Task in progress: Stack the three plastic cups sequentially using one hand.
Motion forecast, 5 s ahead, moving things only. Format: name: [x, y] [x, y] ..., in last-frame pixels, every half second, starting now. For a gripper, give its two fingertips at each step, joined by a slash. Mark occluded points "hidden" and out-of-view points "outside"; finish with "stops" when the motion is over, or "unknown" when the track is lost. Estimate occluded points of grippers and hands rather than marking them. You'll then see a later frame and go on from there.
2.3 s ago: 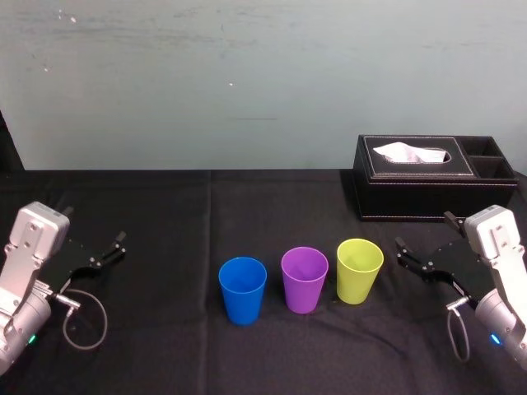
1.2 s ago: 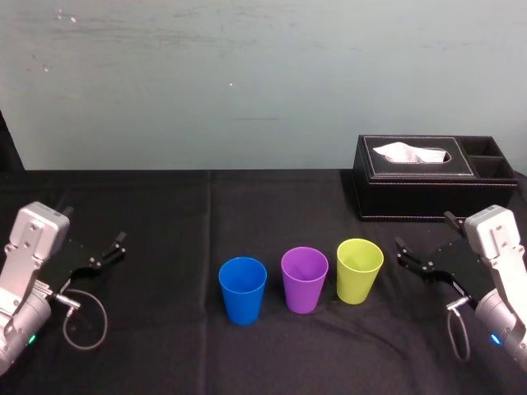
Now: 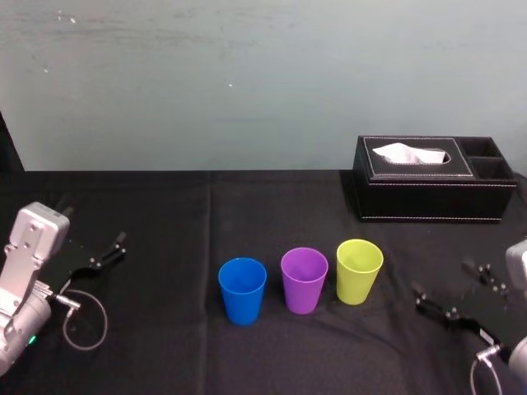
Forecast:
robot's right gripper: [416, 282]/[462, 261] [375, 315]/[418, 292] [350, 298]/[393, 277] [342, 287]/[386, 269] [334, 279]/[378, 264] [330, 280]/[374, 265] [328, 281]/[371, 266] [327, 278]/[371, 263] [327, 278]/[370, 264] [326, 278]/[369, 265] [332, 276]/[363, 266]

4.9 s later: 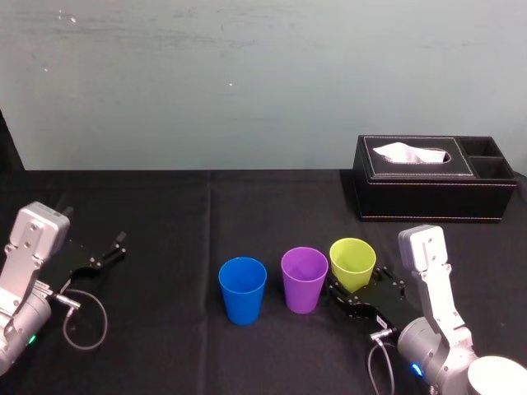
yellow-green plastic cup: [352, 269] [352, 269] [329, 254] [300, 235] [271, 215] [259, 221] [252, 234] [248, 241] [245, 246] [244, 249] [243, 253]
robot's right gripper: [332, 276]/[363, 266] [332, 276]/[363, 266] [352, 252]/[383, 244] [323, 212]/[354, 201] [249, 223]/[280, 206] [229, 242]/[259, 224] [229, 250]/[259, 233] [225, 256]/[254, 238] [223, 260]/[252, 242] [222, 264]/[251, 247] [222, 267]/[250, 250]

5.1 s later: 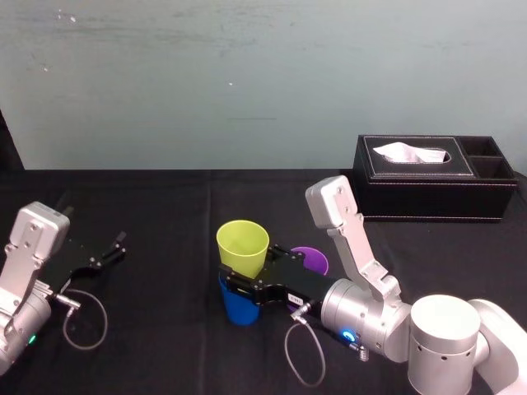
yellow-green plastic cup: [243, 253] [243, 265] [243, 276] [243, 285] stops
robot's right gripper: [222, 267]/[250, 250] [217, 271]/[257, 246] [222, 258]/[263, 232] [272, 247]/[315, 225] [318, 300]/[362, 279] [307, 321]/[351, 300] [298, 312]/[341, 293] [284, 302]/[328, 283] [278, 296]/[321, 279] [274, 294]/[317, 276] [278, 291]/[322, 274]

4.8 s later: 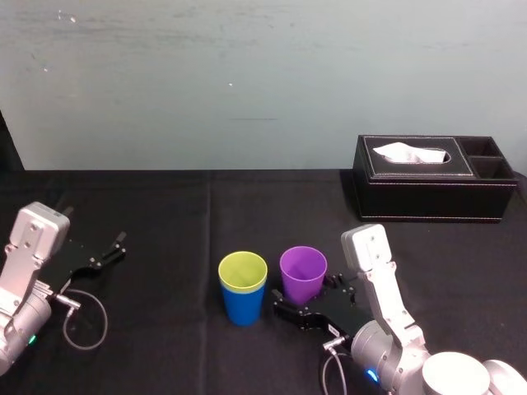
purple plastic cup: [303, 278] [303, 278] [303, 278] [303, 278] [303, 278] [303, 278] [303, 277] [309, 259] [305, 218] [276, 212] [256, 227]
robot's right gripper: [275, 293]/[318, 275] [280, 290]/[324, 274] [278, 288]/[322, 272] [276, 285]/[320, 269] [277, 286]/[320, 270] [275, 286]/[318, 271] [281, 284]/[312, 273] [286, 276]/[316, 264] [283, 219]/[315, 205] [245, 225]/[276, 208] [226, 245]/[256, 227]

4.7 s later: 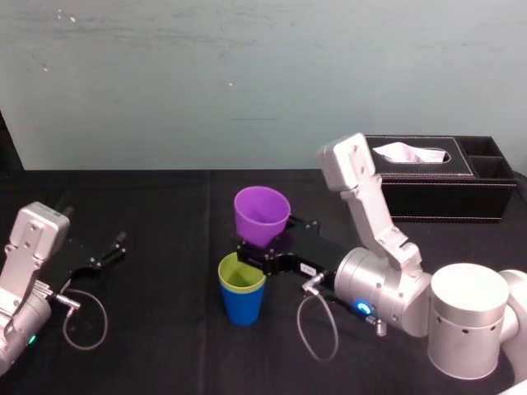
purple plastic cup: [261, 221] [253, 232] [247, 241] [245, 245] [245, 247] [244, 253] [243, 278] stops
robot's right gripper: [233, 236]/[264, 219] [224, 248]/[254, 230] [220, 257]/[250, 238] [219, 259]/[248, 240] [220, 262]/[249, 243] [219, 262]/[248, 244] [213, 267]/[254, 241] [219, 248]/[262, 224] [291, 209]/[340, 199] [308, 249]/[355, 239] [308, 251]/[355, 241]

